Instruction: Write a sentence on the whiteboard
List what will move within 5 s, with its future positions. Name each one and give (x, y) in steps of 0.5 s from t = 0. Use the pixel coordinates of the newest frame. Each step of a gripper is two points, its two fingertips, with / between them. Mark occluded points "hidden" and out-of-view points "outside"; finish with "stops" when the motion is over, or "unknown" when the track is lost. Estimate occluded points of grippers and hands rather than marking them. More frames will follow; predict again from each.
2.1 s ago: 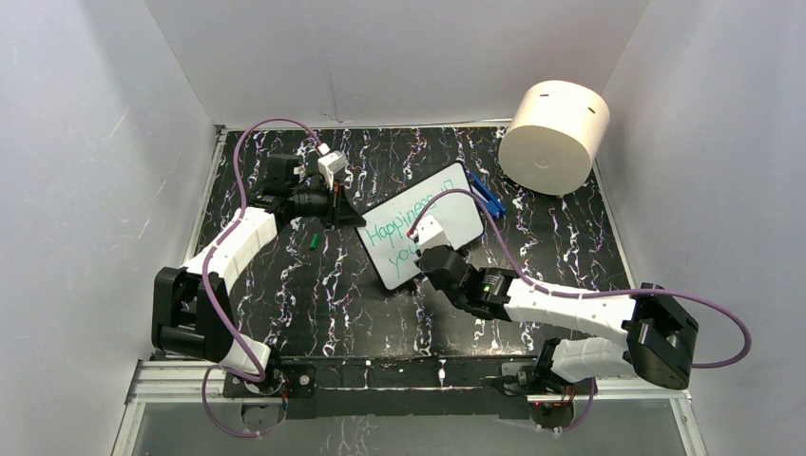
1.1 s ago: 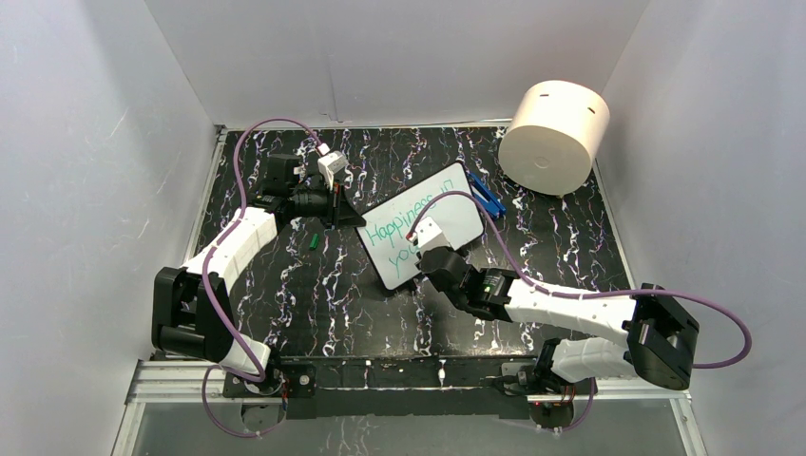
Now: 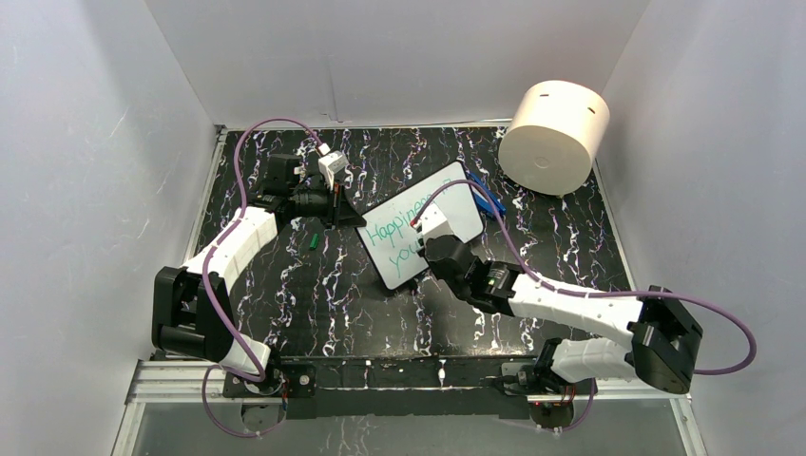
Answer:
small whiteboard: (421, 225) (421, 225) (417, 221) (410, 214) (408, 218) (408, 218) (408, 218) (405, 221) stops
green marker: (424, 246) (445, 243) (449, 244) (450, 244) (448, 244) (448, 244) (446, 244) (443, 245) (436, 245) (428, 244) (425, 244)
robot's left gripper: (366, 223)/(366, 223) (364, 223)/(364, 223) (361, 222)/(362, 222) (353, 211)/(354, 212) (345, 195)/(354, 201) (370, 176)/(380, 183) (394, 184)/(397, 187) (393, 195)/(393, 195) stops
robot's right gripper: (434, 249)/(437, 247) (449, 249)/(454, 247) (454, 251)/(458, 248) (453, 251)/(457, 249) (452, 251)/(456, 249) (453, 249)/(457, 247) (451, 248)/(455, 245) (447, 250)/(451, 247) (436, 248)/(440, 246) (430, 248)/(433, 245) (427, 247)/(431, 245)

